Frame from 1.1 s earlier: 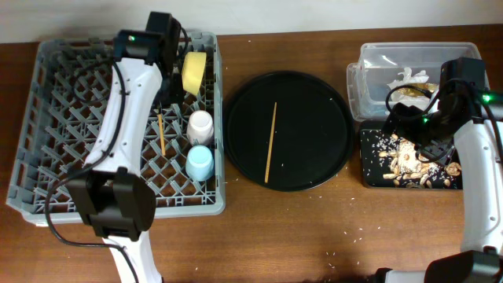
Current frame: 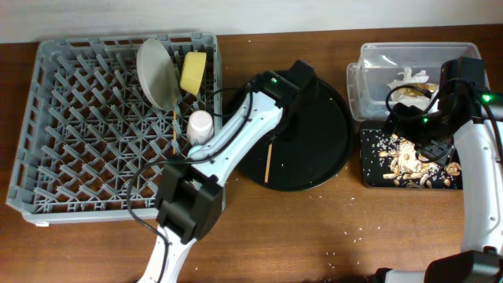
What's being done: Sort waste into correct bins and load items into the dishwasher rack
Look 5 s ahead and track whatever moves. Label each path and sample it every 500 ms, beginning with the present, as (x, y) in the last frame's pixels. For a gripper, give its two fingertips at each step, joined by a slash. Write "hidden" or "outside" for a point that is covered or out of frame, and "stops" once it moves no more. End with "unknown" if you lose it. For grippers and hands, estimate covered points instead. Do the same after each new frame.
wooden chopstick: (271, 142) (269, 137) (261, 123) (202, 105) (168, 116) (173, 133) stops
robot's left gripper: (266, 130)/(283, 133) (269, 144)/(277, 145) (267, 132)/(267, 132) (193, 88)/(193, 88) (158, 116)/(160, 115) (152, 114)/(168, 114) (88, 97)/(146, 92) stops
robot's right gripper: (383, 131)/(420, 152) (383, 131)/(420, 152) (383, 131)/(420, 152) (383, 131)/(420, 152) (383, 131)/(420, 152) (383, 131)/(420, 152) (383, 131)/(420, 152) (386, 131)/(424, 152) (369, 80)/(421, 77) (350, 131)/(397, 121) (342, 170)/(383, 161)

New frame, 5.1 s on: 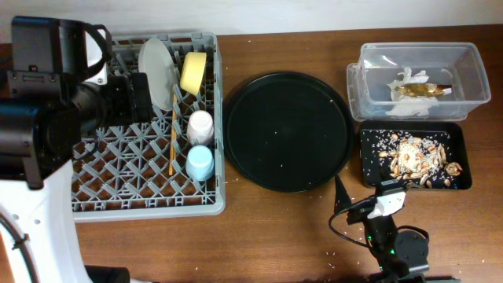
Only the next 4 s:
robot's left gripper: (89, 97)/(146, 92) (89, 97)/(146, 92) (62, 93)/(126, 85) (75, 156)/(132, 149) (101, 178)/(149, 171) (118, 183)/(161, 178) stops

